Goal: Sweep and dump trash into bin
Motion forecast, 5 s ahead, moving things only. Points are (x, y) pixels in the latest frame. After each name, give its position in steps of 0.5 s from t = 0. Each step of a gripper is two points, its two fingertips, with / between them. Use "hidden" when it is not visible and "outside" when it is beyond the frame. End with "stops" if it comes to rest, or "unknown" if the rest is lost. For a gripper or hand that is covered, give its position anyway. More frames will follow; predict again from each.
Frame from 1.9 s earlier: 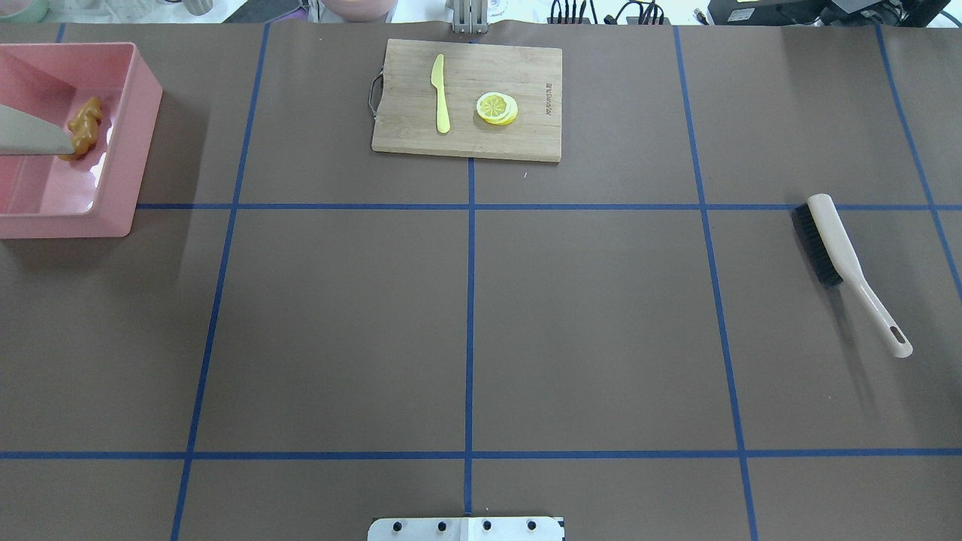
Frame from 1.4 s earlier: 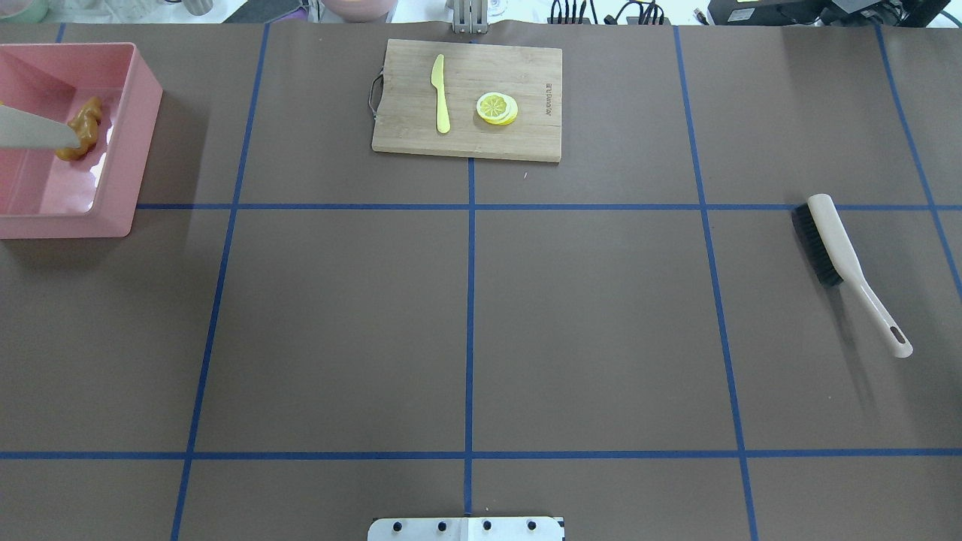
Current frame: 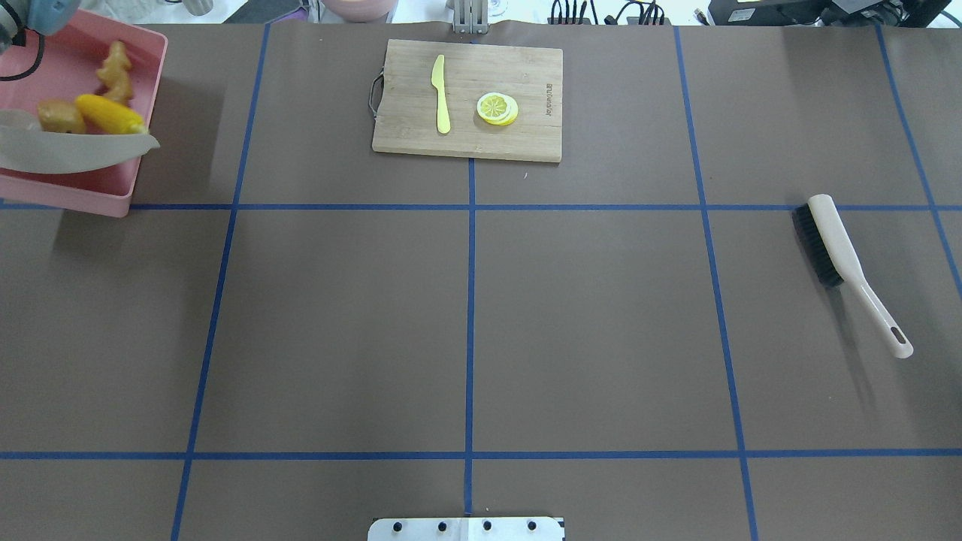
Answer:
white dustpan: (54, 149) (35, 123) (15, 98) hidden hidden (166, 13) (238, 39) (267, 111) (307, 163) (341, 216) (371, 270)
brown potato: (62, 120) (65, 130) (69, 141) (71, 146) (71, 146) (71, 146) (71, 146) hidden hidden hidden (71, 146)
robot's left gripper: outside outside outside outside outside (51, 42)/(60, 49) (132, 81)/(146, 90) (179, 170)/(196, 180) (219, 233)/(234, 245) (260, 270)/(269, 286) (286, 305)/(289, 324)

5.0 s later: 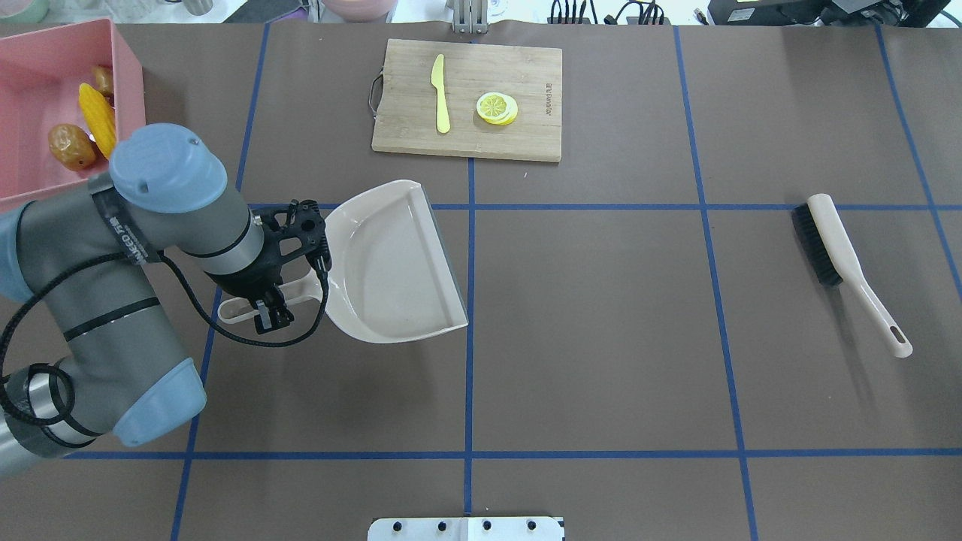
white dustpan: (371, 267) (360, 304) (350, 317) stops
robot's left gripper: (285, 303)/(288, 321) (280, 317)/(279, 336) (276, 319)/(274, 337) (275, 293)/(267, 342) (245, 242)/(243, 298) (123, 157)/(155, 198) outside outside outside outside outside

